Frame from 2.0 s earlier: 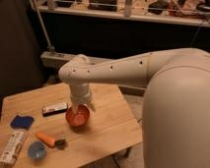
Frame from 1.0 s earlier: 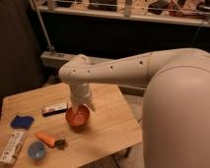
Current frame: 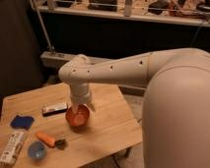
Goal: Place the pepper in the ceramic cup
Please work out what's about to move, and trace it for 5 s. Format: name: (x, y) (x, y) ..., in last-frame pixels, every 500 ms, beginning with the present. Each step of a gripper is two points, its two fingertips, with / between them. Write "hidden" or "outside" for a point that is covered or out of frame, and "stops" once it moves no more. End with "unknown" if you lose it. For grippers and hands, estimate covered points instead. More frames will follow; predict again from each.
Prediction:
robot's right gripper: (74, 112)/(94, 110) (70, 110)/(89, 104) (53, 117)/(69, 103) (37, 127)/(51, 109) (38, 127)/(51, 108) (26, 137)/(38, 116) (22, 137)/(34, 117) (25, 141)/(37, 122) (21, 144)/(32, 125) (24, 144)/(35, 124) (29, 145)/(39, 126)

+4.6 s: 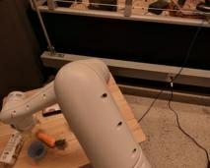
orange toy carrot with green leaves: (50, 141) (50, 141) (50, 140) (50, 140) (51, 140) (51, 140) (51, 140) (51, 139) (50, 138) (50, 137) (45, 141)
robot's right gripper: (25, 143)/(36, 124) (29, 145)/(39, 126) (30, 145)/(40, 126) (31, 143)/(38, 130) (32, 143)/(39, 130) (31, 143)/(38, 130) (30, 142)/(37, 129) (29, 140)/(36, 127) (27, 138)/(34, 125) (26, 138)/(33, 124) (26, 137)/(32, 123)

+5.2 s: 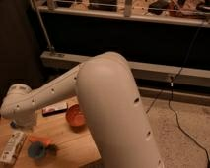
orange toy carrot with green leaves: (43, 143) (43, 143) (43, 143) (43, 143) (44, 143) (44, 143) (44, 142) (45, 142) (46, 132) (44, 128) (39, 135)
robot's right gripper: (26, 137)/(32, 123) (23, 141)/(34, 119) (16, 148)/(28, 122) (17, 152)/(28, 126) (21, 153)/(31, 128) (25, 154)/(35, 131) (27, 147)/(31, 138) (29, 143)/(30, 141) (30, 131)/(31, 130) (26, 120)/(26, 118) (19, 131)/(20, 129)

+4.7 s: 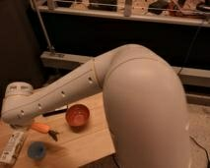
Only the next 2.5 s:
orange toy carrot with green leaves: (43, 129) (36, 140) (31, 141) (27, 143) stops
robot's right gripper: (23, 124)/(24, 123) (14, 134)/(15, 133) (7, 140)/(8, 138) (1, 141)/(2, 139) outside outside

